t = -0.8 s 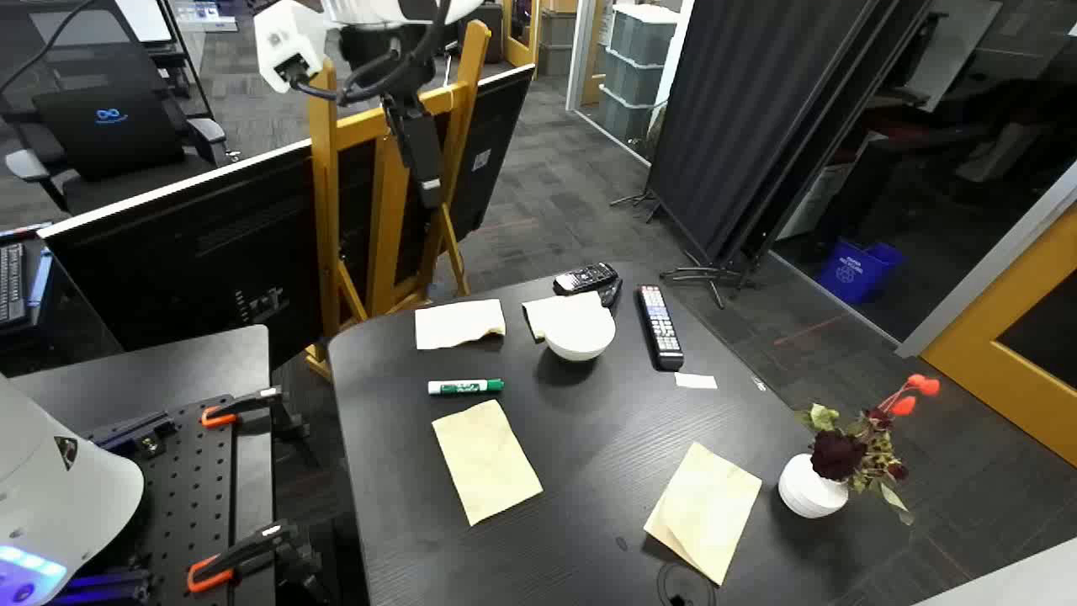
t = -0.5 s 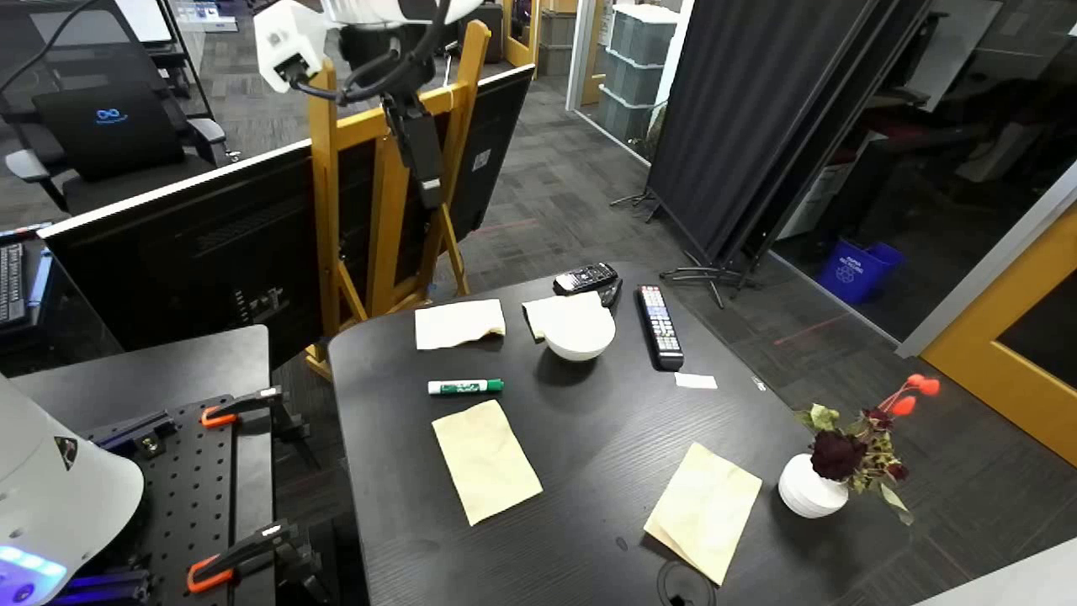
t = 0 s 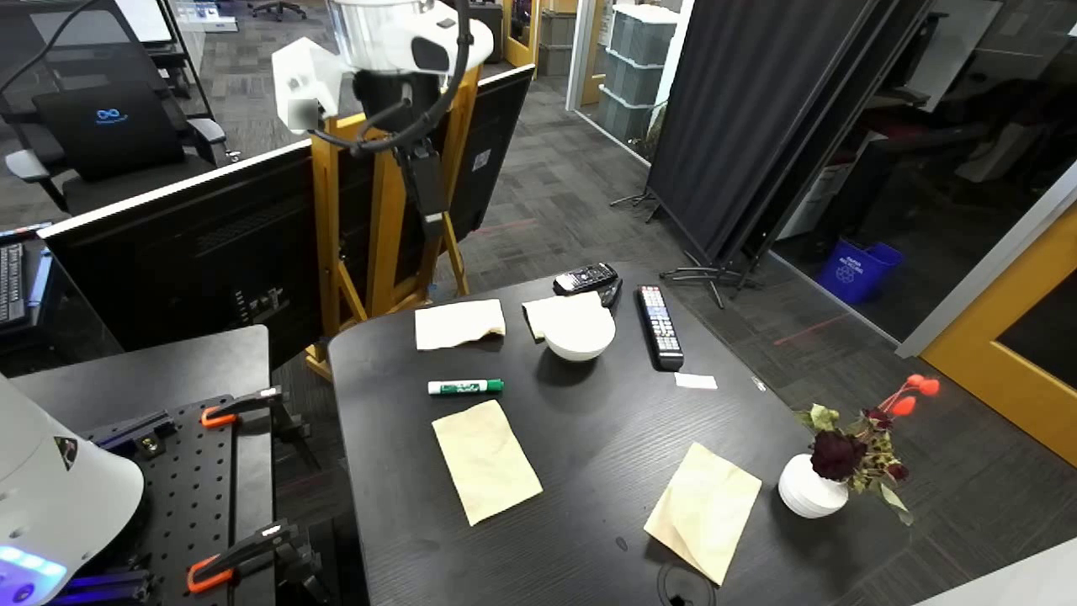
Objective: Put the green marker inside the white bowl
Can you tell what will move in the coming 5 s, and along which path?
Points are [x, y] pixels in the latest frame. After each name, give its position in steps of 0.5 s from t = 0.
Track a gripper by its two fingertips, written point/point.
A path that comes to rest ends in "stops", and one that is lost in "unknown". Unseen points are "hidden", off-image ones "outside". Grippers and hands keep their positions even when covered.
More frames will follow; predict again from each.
green marker: [466, 387] [466, 387] [466, 387] [466, 387] [466, 387] [466, 383] [484, 365] [510, 339] [537, 313] [559, 306] [581, 305]
gripper: [438, 232]/[418, 194] [445, 305]/[436, 262] [445, 357]/[444, 311] [458, 397]/[461, 352] [474, 406]/[481, 362] [488, 397]/[492, 374] [498, 388]/[500, 378] [536, 355]/[538, 346] [561, 320]/[564, 310] [583, 301]/[585, 291] [605, 305]/[608, 295]

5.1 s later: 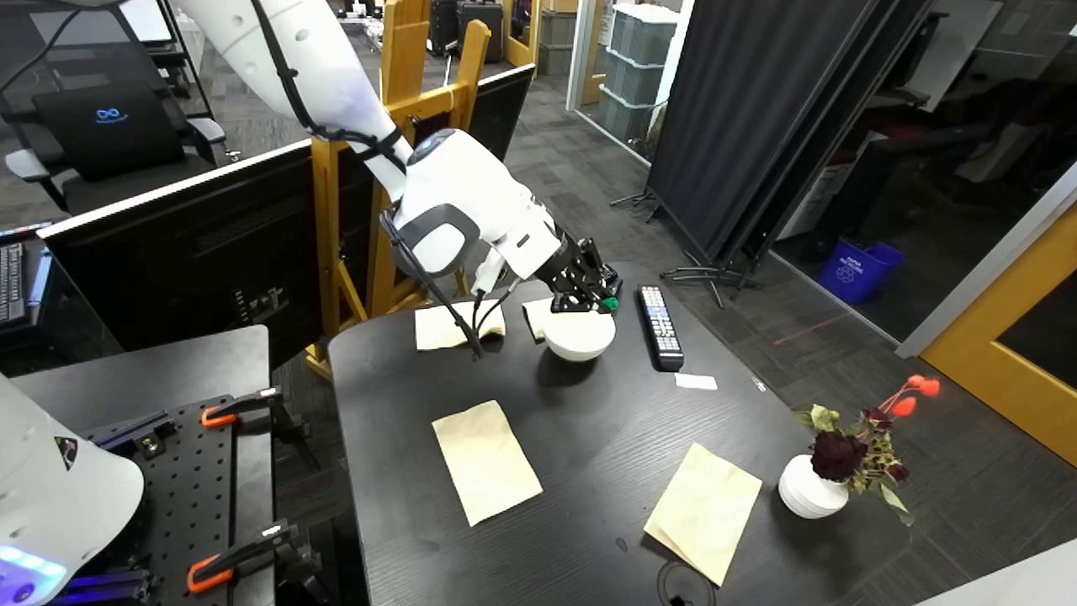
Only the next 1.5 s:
green marker: [584, 305] [582, 332] stops
gripper: [607, 309]/[610, 299] [614, 328]/[619, 310] [614, 329]/[626, 286] [618, 328]/[631, 282]

